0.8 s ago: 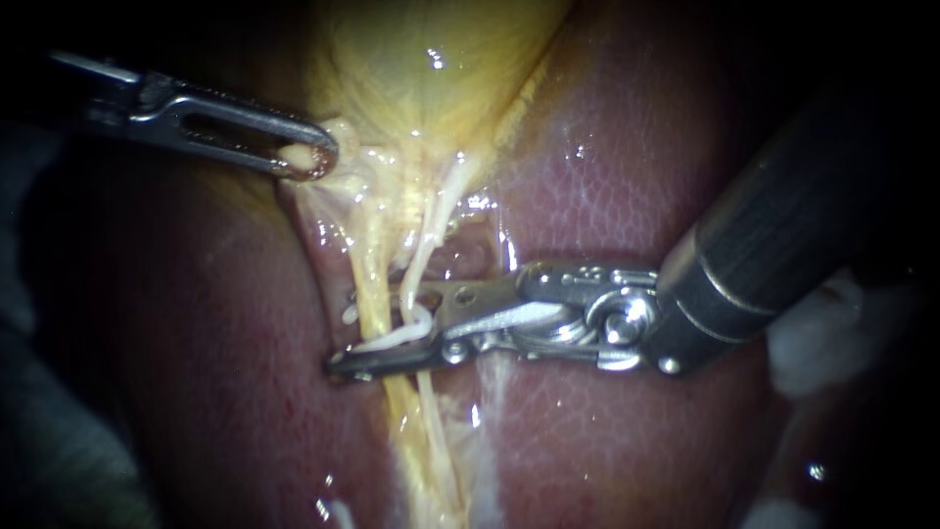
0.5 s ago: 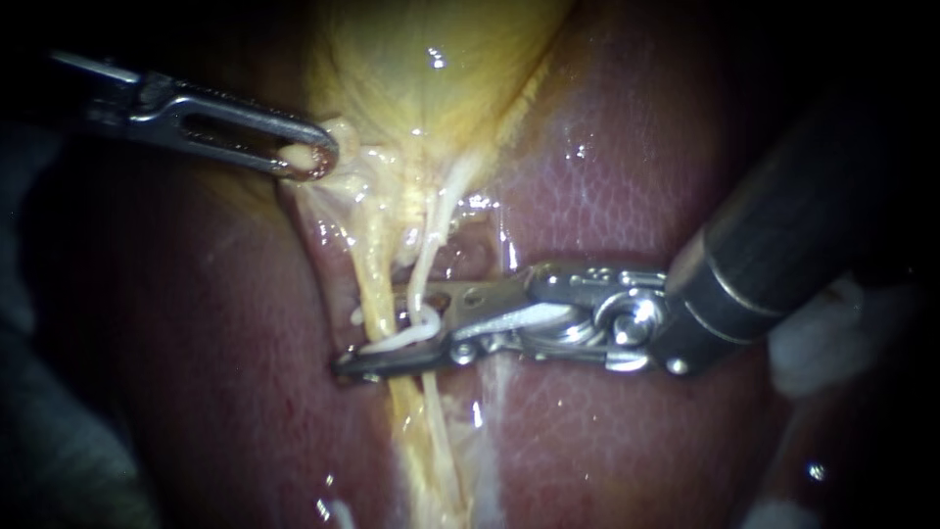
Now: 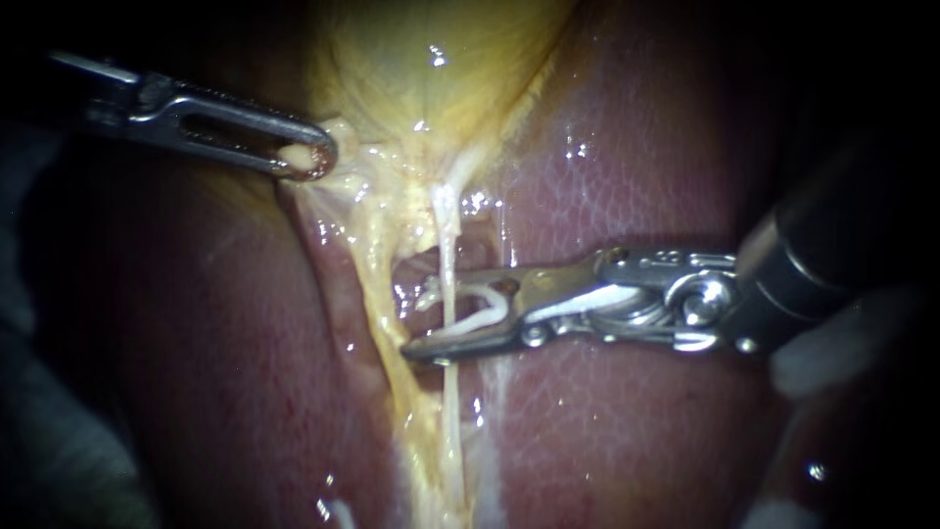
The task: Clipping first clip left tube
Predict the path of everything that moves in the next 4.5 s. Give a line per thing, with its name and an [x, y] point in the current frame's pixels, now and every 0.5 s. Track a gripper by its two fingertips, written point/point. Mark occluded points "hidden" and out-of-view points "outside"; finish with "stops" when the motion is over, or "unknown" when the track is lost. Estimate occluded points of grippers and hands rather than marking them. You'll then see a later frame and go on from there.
white surgical clip: [464, 307] [481, 315] [497, 323] [490, 333] [469, 337] [457, 329] [419, 349] [391, 381] [374, 409] [357, 436]
yellow tube (cystic duct): [391, 341] [391, 341] [391, 342] [391, 343] [391, 343] [391, 341] [389, 340] [383, 346] [375, 357] [367, 367]
right gripper: [426, 284]/[402, 351] [439, 290]/[418, 362] [452, 296]/[433, 374] [446, 306]/[427, 385] [428, 312]/[410, 386] [415, 308]/[400, 378] [377, 327]/[365, 398] [348, 359]/[338, 428] [328, 390]/[320, 453] [308, 420]/[303, 478]

